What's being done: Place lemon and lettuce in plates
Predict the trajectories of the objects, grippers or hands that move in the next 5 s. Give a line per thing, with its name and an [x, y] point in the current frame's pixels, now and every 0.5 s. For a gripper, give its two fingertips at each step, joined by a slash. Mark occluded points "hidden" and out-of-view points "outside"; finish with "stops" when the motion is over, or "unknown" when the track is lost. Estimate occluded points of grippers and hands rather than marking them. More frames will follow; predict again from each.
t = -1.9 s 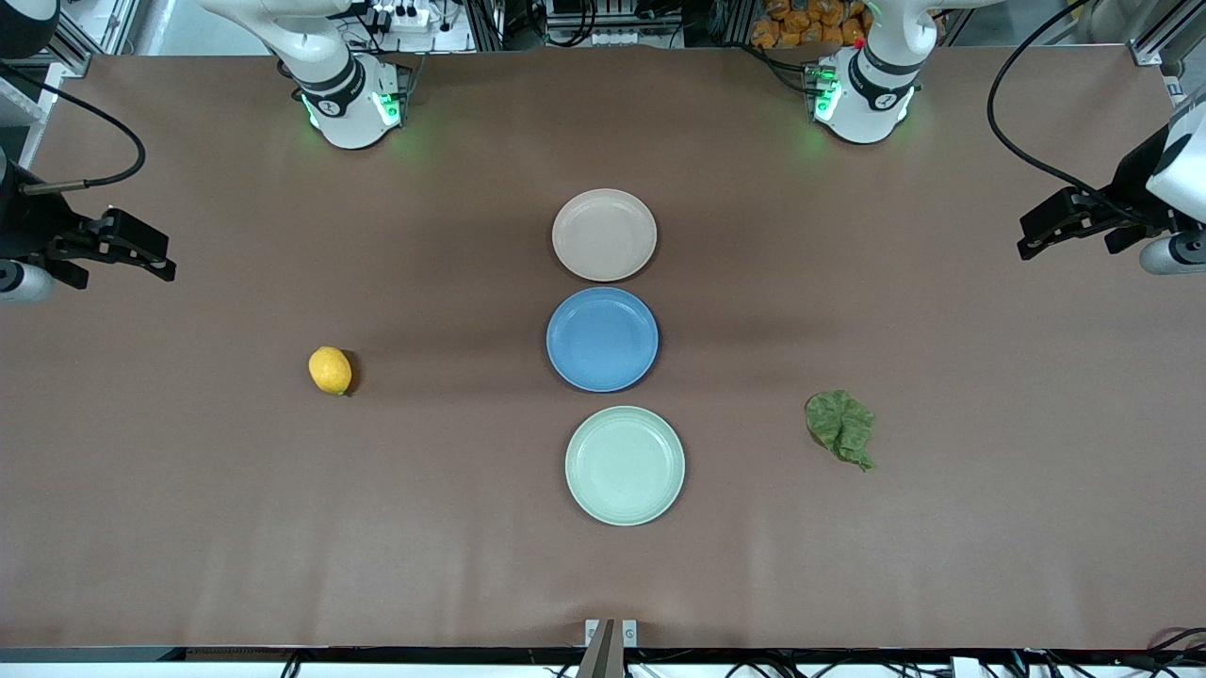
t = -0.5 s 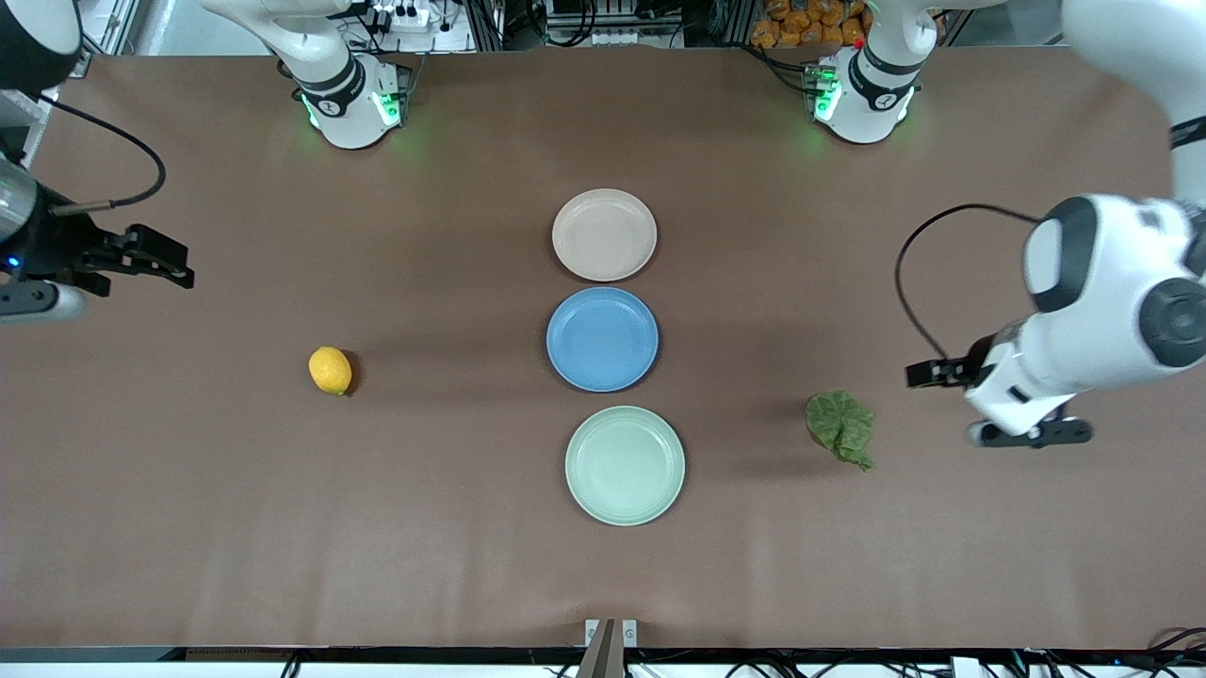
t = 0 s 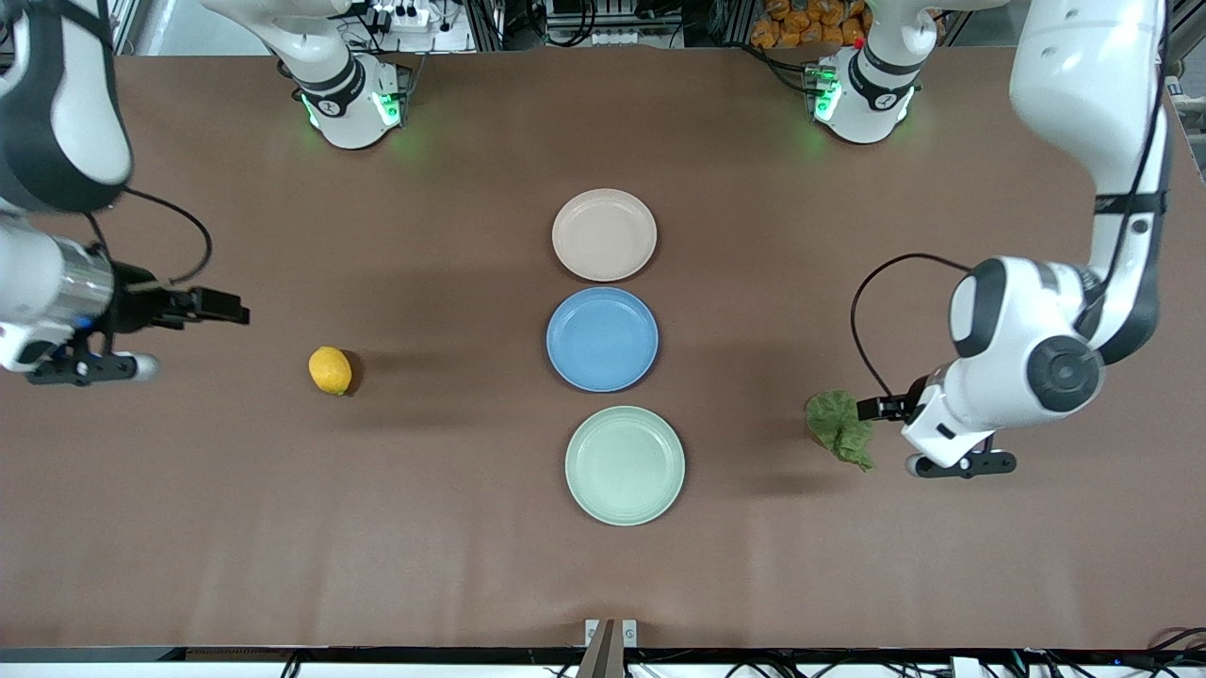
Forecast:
yellow lemon: [330, 371] [330, 371] [330, 371] [330, 371] [330, 371] [330, 371] [332, 370] [387, 348] [464, 313] [542, 269] [575, 252]
green lettuce leaf: [840, 426] [840, 426] [840, 426] [840, 426] [840, 426] [840, 426] [840, 426] [817, 434] [780, 438] [721, 441] [668, 441]
robot's left gripper: [866, 416]/[923, 413] [838, 432]/[891, 430] [833, 442]/[885, 440] [834, 443]/[884, 441] [832, 443]/[877, 441] [842, 442]/[858, 441] [850, 445]/[851, 445] [843, 453]/[844, 453] [794, 447]/[795, 447] [732, 451]/[733, 451] [672, 449]/[673, 449]
robot's right gripper: [189, 323]/[248, 319] [266, 355]/[317, 351] [301, 367]/[352, 356] [293, 370]/[342, 355] [304, 371]/[351, 356] [312, 372]/[352, 358] [317, 366]/[348, 354] [358, 348]/[388, 338] [454, 305]/[486, 304] [535, 260]/[567, 265] [564, 241]/[595, 248]

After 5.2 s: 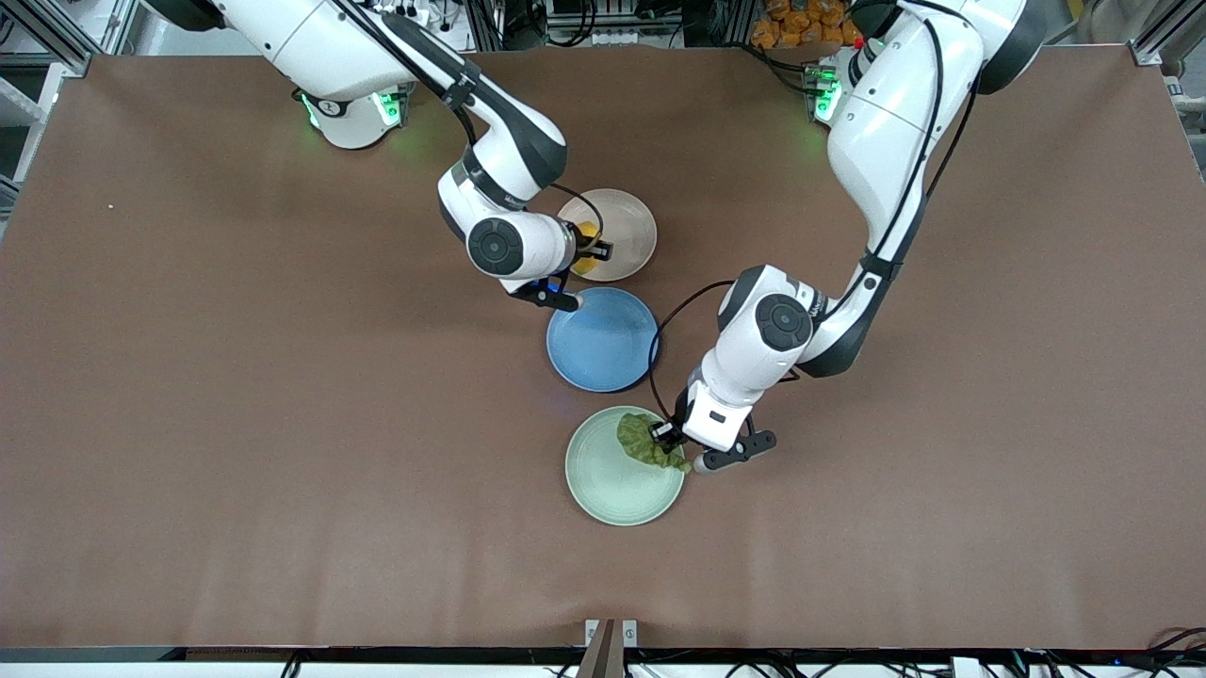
yellow lemon: [586, 247] [597, 245] [603, 232] stops
robot's left gripper: [662, 449]/[663, 448] [647, 455]/[664, 448] [654, 473]/[697, 454] [730, 486]/[782, 472] [828, 456]/[891, 450] [926, 391]/[997, 388] [994, 318]/[1070, 313] [1004, 279]/[1082, 273] [1013, 265]/[1090, 258] [1025, 263]/[1101, 254] [1009, 271]/[1084, 263]
robot's right gripper: [571, 238]/[602, 245] [583, 236]/[613, 243] [581, 238]/[619, 249] [538, 257]/[585, 268] [370, 319]/[424, 322] [202, 323]/[267, 329] [142, 301]/[214, 310] [139, 298]/[211, 307] [144, 290]/[217, 299] stops

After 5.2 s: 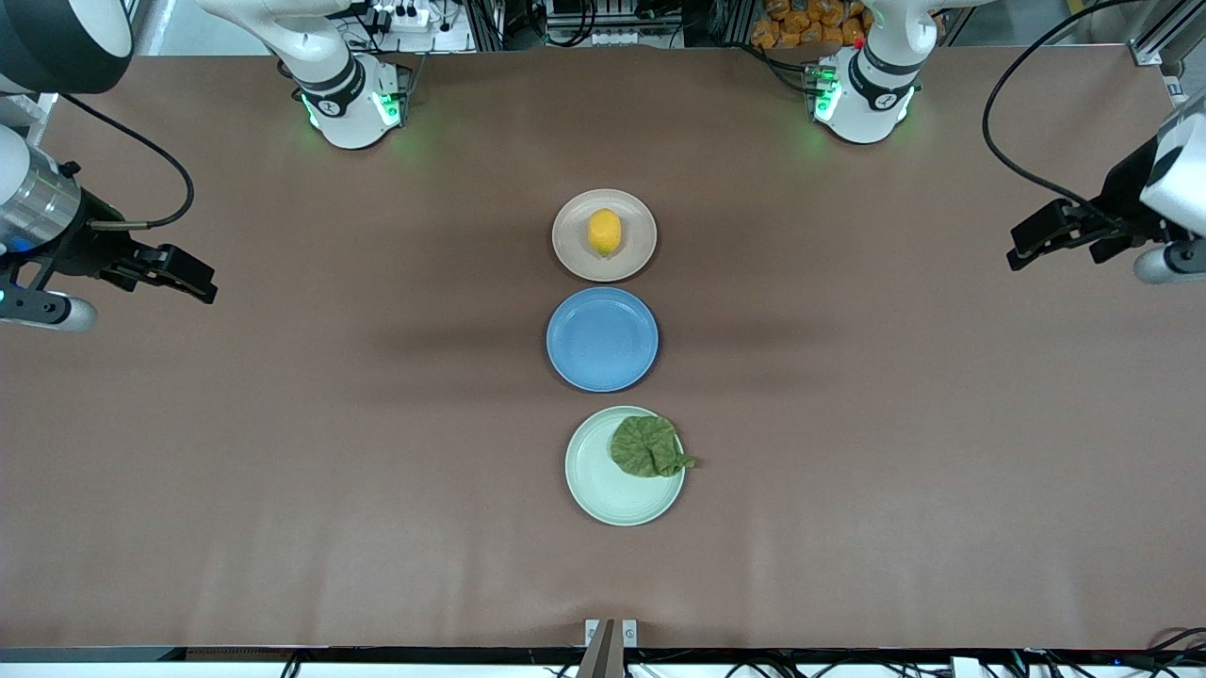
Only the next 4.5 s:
robot's left gripper: [1013, 265]/[1089, 258] [1030, 248]/[1107, 240] [1038, 243]/[1116, 234] stops

